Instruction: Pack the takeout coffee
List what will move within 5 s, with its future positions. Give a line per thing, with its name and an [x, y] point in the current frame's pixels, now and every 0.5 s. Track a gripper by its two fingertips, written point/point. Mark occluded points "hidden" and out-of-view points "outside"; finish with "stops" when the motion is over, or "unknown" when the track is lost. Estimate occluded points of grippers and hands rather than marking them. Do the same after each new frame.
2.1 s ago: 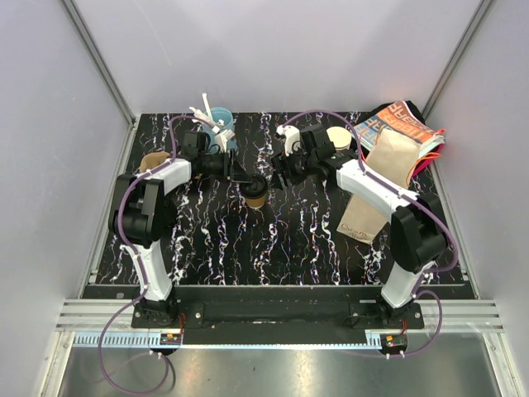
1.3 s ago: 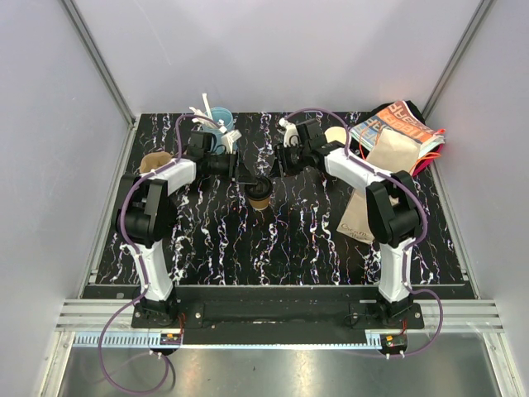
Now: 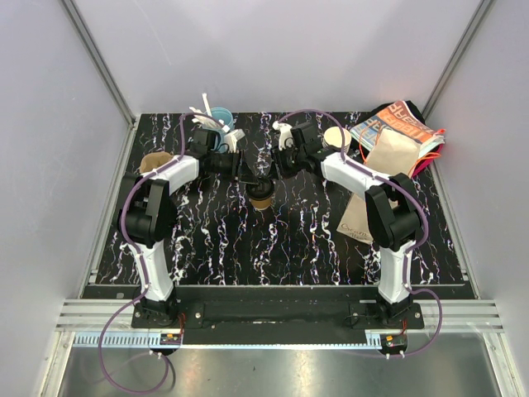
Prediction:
robot's right gripper: [269, 179]/[273, 177] [269, 179]/[274, 177] [277, 175]/[284, 170] [279, 199]/[286, 195] [272, 196]/[279, 193] [270, 198]/[277, 194] [270, 197]/[282, 191] [268, 190]/[279, 179] [260, 195]/[272, 175] [256, 195]/[269, 172] [254, 194]/[266, 173]

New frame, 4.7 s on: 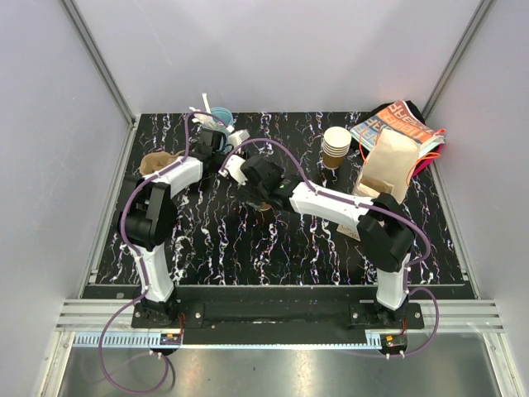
brown coffee cup with black lid: [263, 194] [263, 194] [263, 194] [263, 194] [263, 195] [265, 196] [267, 196] [270, 195] [273, 194] stops
robot's left gripper: [256, 184]/[261, 184] [256, 183]/[261, 184] [255, 183]/[261, 184] [255, 184]/[261, 184] [254, 184]/[263, 185] [248, 185]/[261, 186] [241, 182]/[256, 183] [238, 182]/[253, 182] stops
robot's right gripper: [255, 194]/[268, 171] [254, 190]/[262, 175] [261, 197]/[265, 188] [262, 198]/[263, 193] [261, 196]/[261, 196] [262, 197]/[262, 197] [263, 198]/[263, 196] [269, 193]/[269, 193] [270, 196]/[271, 192] [271, 198]/[272, 191] [273, 200]/[274, 195]

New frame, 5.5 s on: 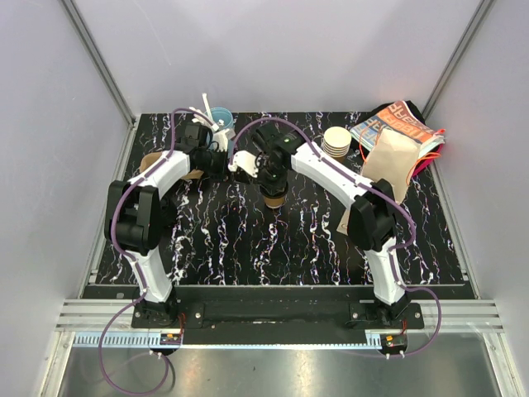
brown coffee cup with black lid: [274, 191] hidden [400, 56] [458, 79] [485, 91] [478, 91] [464, 88] [418, 86] [384, 87] [374, 89] [359, 104]
paper bag with orange handles: [379, 186] [379, 186] [379, 186] [379, 186] [379, 186] [379, 186] [372, 185] [316, 182] [276, 183] [290, 198] [302, 216]
robot's left gripper: [234, 182]/[249, 183] [247, 176]/[262, 181] [298, 122]/[317, 139] [333, 134]/[352, 148] [348, 137]/[363, 151] [354, 134]/[367, 145] [353, 142]/[353, 143] [315, 139]/[315, 139] [296, 149]/[296, 149] [287, 147]/[287, 147] [280, 170]/[281, 171]
robot's right gripper: [272, 192]/[272, 192] [289, 124]/[289, 124] [381, 74]/[381, 74] [467, 101]/[467, 101] [462, 111]/[462, 111] [462, 110]/[462, 110] [446, 106]/[446, 106] [406, 100]/[406, 100] [382, 99]/[382, 99] [378, 95]/[378, 95] [366, 111]/[366, 111]

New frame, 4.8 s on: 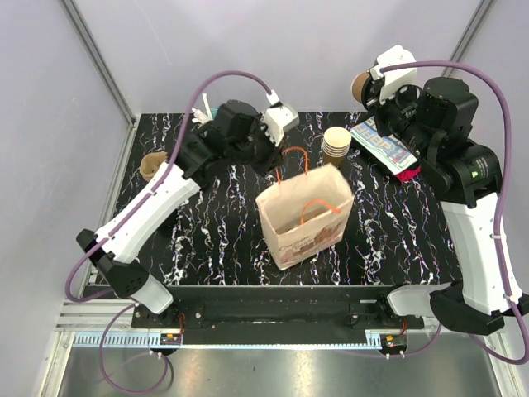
brown coffee cup with black lid: [369, 89] [346, 124] [317, 158] [313, 169] [310, 179] [308, 184] [309, 187] [309, 193] stops
paper bag with orange handles: [304, 215] [300, 218] [296, 215] [295, 214] stops
robot's left gripper: [284, 161]/[284, 161] [279, 161]/[280, 161] [275, 152]/[276, 153] [272, 147]/[280, 151] [271, 146]/[279, 151] [269, 143]/[275, 147] [266, 141]/[271, 143] [267, 145]/[272, 147] stops
robot's right gripper: [372, 99]/[372, 99] [351, 132]/[351, 132] [324, 162]/[324, 162] [313, 178]/[313, 178] [308, 180]/[308, 180] [307, 182]/[307, 182] [305, 184]/[305, 184] [306, 192]/[306, 192] stops

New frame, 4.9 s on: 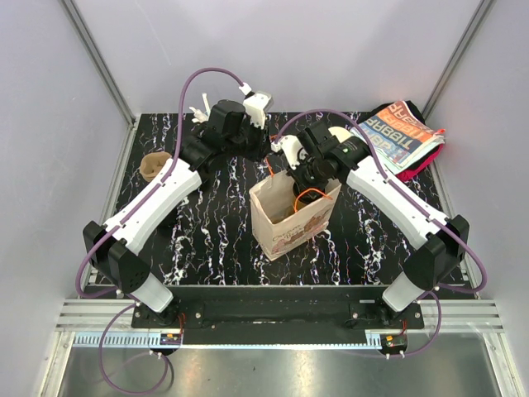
robot's left gripper: [268, 146]/[272, 148] [268, 146]/[272, 148] [269, 146]/[272, 148] [268, 146]/[271, 148] [268, 147]/[271, 148] [267, 147]/[272, 149] [264, 145]/[275, 150] [261, 143]/[277, 150] [253, 137]/[277, 148] [222, 121]/[250, 130] [195, 104]/[225, 107]
robot's right gripper: [303, 194]/[303, 194] [302, 193]/[302, 193] [302, 192]/[302, 192] [301, 192]/[301, 192] [300, 195]/[304, 190] [298, 192]/[306, 181] [299, 191]/[310, 176] [300, 190]/[315, 169] [309, 171]/[332, 143] [341, 132]/[375, 110] [370, 123]/[406, 111]

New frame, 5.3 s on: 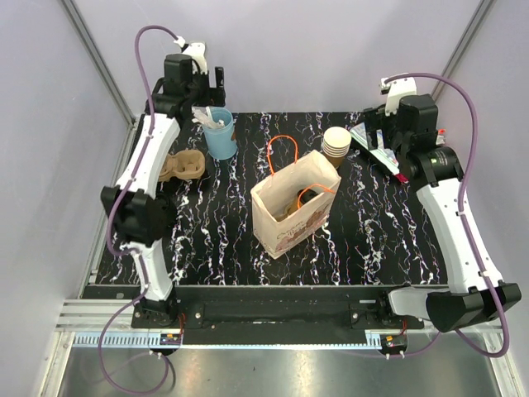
white wrapped straw: [211, 119] [211, 119] [211, 119] [212, 121] [212, 120] [210, 115] [205, 106] [200, 105] [194, 105] [191, 141] [190, 148]
robot's left gripper: [195, 92]/[223, 94] [196, 96]/[222, 97] [199, 95]/[220, 96] [206, 96]/[211, 96] [208, 95]/[208, 95] [207, 88]/[207, 88] [202, 69]/[202, 69] [197, 62]/[197, 62] [187, 58]/[187, 58] [186, 101]/[186, 101] [189, 108]/[189, 108]
robot's right gripper: [376, 131]/[412, 122] [369, 141]/[403, 134] [370, 147]/[403, 140] [369, 146]/[402, 139] [369, 146]/[402, 139] [368, 146]/[401, 139] [367, 148]/[400, 141] [365, 155]/[397, 146] [362, 161]/[393, 152] [359, 165]/[390, 156] [359, 166]/[389, 157]

